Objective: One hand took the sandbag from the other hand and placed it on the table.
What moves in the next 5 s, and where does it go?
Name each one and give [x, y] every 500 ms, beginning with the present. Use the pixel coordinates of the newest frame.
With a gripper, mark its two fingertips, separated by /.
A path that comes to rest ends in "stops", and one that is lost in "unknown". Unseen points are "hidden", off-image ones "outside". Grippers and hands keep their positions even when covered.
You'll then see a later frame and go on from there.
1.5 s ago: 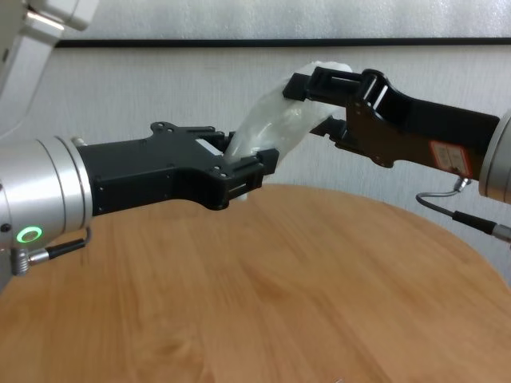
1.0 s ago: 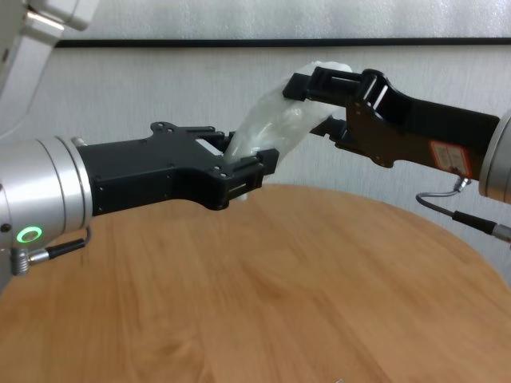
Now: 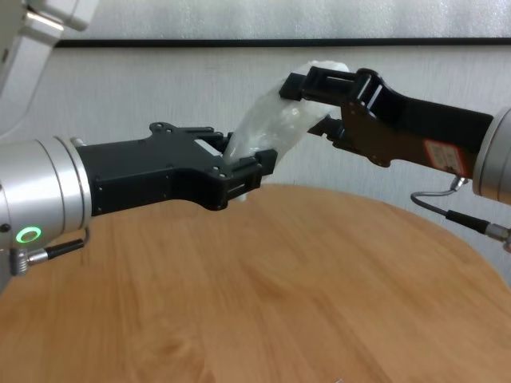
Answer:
white sandbag: [279, 123] [287, 123] [295, 122] [315, 120] [333, 122] [354, 127] [377, 132] [403, 140] [423, 168] [441, 203] [459, 237]
robot's left gripper: [249, 123]/[270, 137] [247, 121]/[275, 140] [239, 116]/[284, 146] [233, 113]/[289, 150] [233, 113]/[289, 150] [233, 113]/[289, 150] [233, 113]/[289, 150] [218, 116]/[275, 152] [182, 123]/[239, 158] [162, 129]/[219, 164] [163, 129]/[220, 164]
robot's right gripper: [281, 77]/[298, 108] [283, 78]/[301, 109] [302, 75]/[318, 105] [317, 72]/[333, 101] [334, 78]/[351, 106] [359, 84]/[376, 111] [380, 87]/[397, 113] [407, 97]/[424, 121] [444, 121]/[463, 142] [458, 158]/[481, 176] [449, 199]/[474, 212]

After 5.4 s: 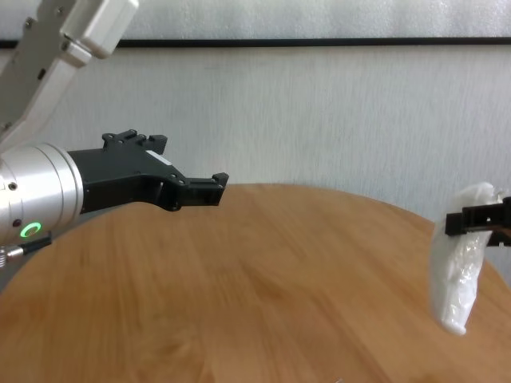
white sandbag: [460, 256] [454, 263] [454, 267] [412, 280] [377, 292] [371, 297] [365, 303] [365, 303] [364, 304] stops
robot's right gripper: [442, 218]/[467, 229] [438, 226]/[463, 237] [433, 224]/[464, 237] [428, 221]/[471, 239] [426, 219]/[473, 239] [412, 214]/[459, 227] [370, 201]/[417, 200] [319, 177]/[367, 173] [287, 158]/[336, 156] [266, 144]/[316, 145] [246, 133]/[298, 136]

